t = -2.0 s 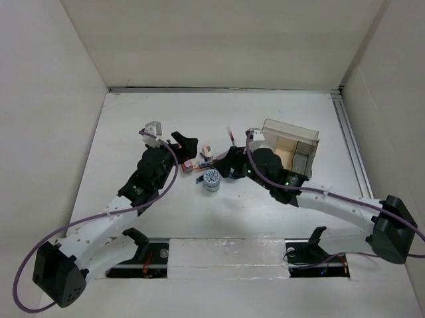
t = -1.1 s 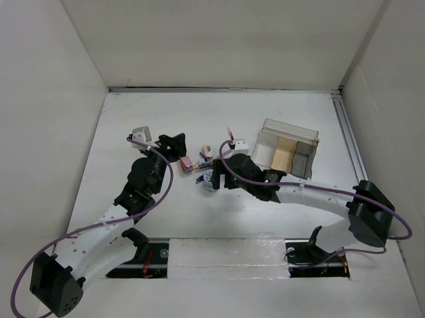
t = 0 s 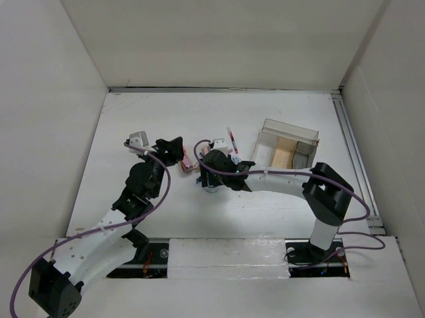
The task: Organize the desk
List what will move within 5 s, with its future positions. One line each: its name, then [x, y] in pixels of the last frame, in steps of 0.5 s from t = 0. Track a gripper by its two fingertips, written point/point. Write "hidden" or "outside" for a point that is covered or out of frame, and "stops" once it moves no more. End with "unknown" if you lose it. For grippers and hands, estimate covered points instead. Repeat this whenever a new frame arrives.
blue round tub: [211, 182] [238, 132] [273, 129] [266, 142] [264, 144] [266, 140] [266, 140] hidden hidden hidden [266, 140]
blue round tub: [233, 167] [233, 167] [233, 167] [233, 167] [233, 167] [232, 167] [231, 167] [247, 145] [263, 149] [260, 157] [260, 157]
robot's left gripper: [166, 140]/[180, 137] [165, 140]/[179, 136] [166, 140]/[181, 137] [167, 141]/[181, 137] [167, 141]/[182, 137] [167, 141]/[181, 137] [167, 141]/[181, 137] [166, 141]/[181, 137] [166, 141]/[180, 137] [166, 141]/[180, 137] [150, 147]/[161, 139]
robot's right gripper: [203, 178]/[218, 175] [236, 124]/[251, 129] [272, 121]/[285, 130] [264, 134]/[278, 142] [250, 128]/[266, 136] [224, 155]/[244, 158] [225, 160]/[240, 162] [245, 134]/[260, 140] [261, 139]/[275, 146] [256, 143]/[274, 151] [216, 150]/[221, 151]

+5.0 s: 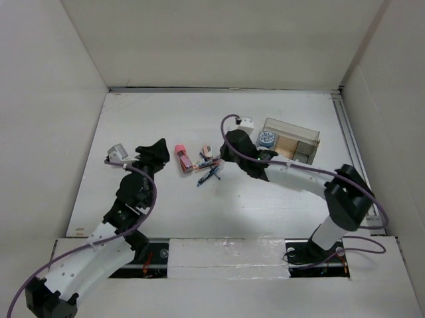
pink-capped tube: [184, 159] [184, 159] [182, 160] [198, 134] hidden hidden [283, 157] [284, 158] hidden hidden [285, 158]
pink and white mini stapler: [207, 152] hidden hidden [207, 152] [207, 152] [207, 152] [207, 152] [207, 152] hidden hidden [250, 114]
robot's left gripper: [151, 146]/[162, 138] [145, 150]/[155, 142] [145, 150]/[155, 142] [150, 149]/[161, 141] [177, 145]/[192, 142] [178, 144]/[193, 141] [177, 143]/[193, 141] [163, 144]/[177, 139] stops
robot's right gripper: [220, 149]/[224, 149] [181, 157]/[195, 156] [178, 165]/[189, 163] [188, 143]/[199, 143] [271, 147]/[280, 154] [277, 151]/[286, 158] [281, 147]/[286, 151] [209, 150]/[223, 152] [203, 152]/[215, 153] [210, 151]/[217, 152] [263, 121]/[268, 125]

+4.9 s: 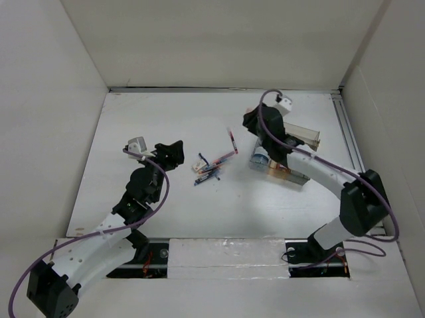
pink and white mini stapler: [250, 114] hidden hidden [283, 134] [283, 134] [283, 134] [283, 134] [283, 134] hidden hidden [283, 134]
small white box: [199, 166] [199, 166] [199, 166] [199, 166] [199, 166] [199, 166] hidden hidden hidden [274, 126] [291, 131]
robot's left gripper: [166, 145]/[180, 140] [167, 145]/[182, 141] [167, 145]/[181, 141] [164, 145]/[178, 140] [160, 145]/[173, 140] [161, 146]/[174, 140] [160, 146]/[173, 140] [144, 152]/[152, 144] [159, 148]/[171, 141] [176, 143]/[191, 140] [174, 141]/[188, 137]
robot's right gripper: [245, 116]/[251, 120] [281, 119]/[286, 124] [280, 118]/[289, 127] [251, 129]/[251, 129] [197, 158]/[207, 158] [195, 164]/[207, 164] [189, 165]/[201, 164] [189, 164]/[194, 164] [212, 131]/[216, 133] [283, 121]/[286, 126] [295, 123]/[298, 128]

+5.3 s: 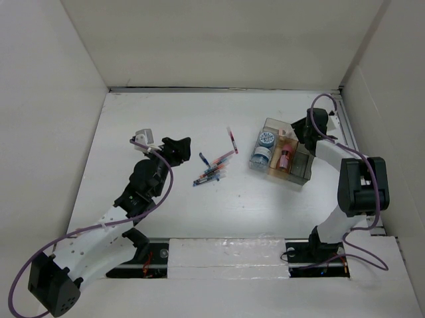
red pen: [232, 140] [233, 140] [233, 140] [234, 139] [238, 133] [296, 146] [306, 156] [303, 162] [299, 166] hidden hidden
robot's right gripper: [294, 124]/[298, 131] [257, 122]/[257, 122] [228, 133]/[236, 136] [233, 140]/[235, 140] [238, 132]/[239, 132] [298, 147]/[298, 147] [306, 160]/[306, 161] [301, 153]/[307, 161] [238, 148]/[240, 149] [212, 153]/[219, 155] [217, 152]/[217, 152]

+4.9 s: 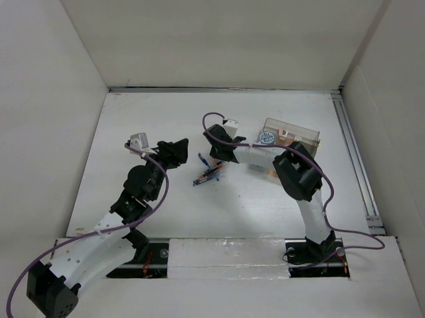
pink highlighter pen: [218, 154] [229, 147] [289, 146] [300, 161] hidden hidden hidden hidden hidden hidden hidden
dark blue ballpoint pen: [209, 167] [209, 167] [209, 167] [209, 167] [209, 167] [209, 167] [209, 167] [210, 166] [207, 168] [212, 158] [212, 155]
orange gel pen: [213, 170] [213, 170] [213, 170] [213, 170] [213, 170] [213, 170] [213, 170] [214, 170] [214, 169] [225, 165] [227, 169]
robot's left gripper: [172, 142]/[186, 138] [172, 142]/[186, 139] [172, 142]/[187, 139] [172, 142]/[186, 139] [172, 142]/[186, 139] [161, 145]/[174, 140] [157, 146]/[169, 141] [158, 147]/[170, 141] [159, 147]/[171, 141] stops
robot's right gripper: [217, 153]/[217, 153] [216, 141]/[216, 141] [297, 138]/[297, 138] [309, 157]/[309, 157] [300, 159]/[305, 163] [238, 150]/[238, 150] [193, 166]/[201, 165] [201, 161]/[207, 160] [204, 159]/[205, 159] [213, 151]/[214, 151] [212, 141]/[213, 141]

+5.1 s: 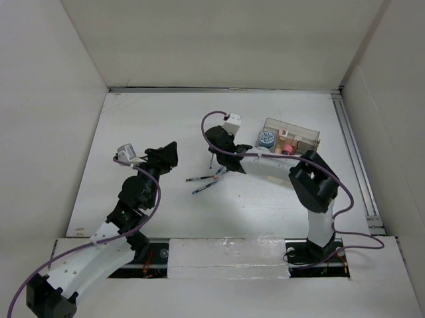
dark blue ballpoint pen: [212, 154] [286, 152] [299, 160] [301, 161] [298, 164] hidden hidden hidden hidden [298, 164] [298, 164]
blue gel pen: [207, 186] [207, 186] [207, 186] [207, 186] [207, 186] [207, 186] [207, 186] [207, 186] [214, 188] [223, 191] [234, 196]
robot's right gripper: [216, 139]/[217, 140] [297, 141]/[298, 142] [308, 152]/[308, 152] [308, 155]/[308, 156] [302, 144]/[306, 151] [218, 171]/[224, 173] [210, 180]/[218, 182] [210, 184]/[217, 185] [213, 182]/[218, 184] [222, 185]/[227, 186] [238, 189]/[239, 189]

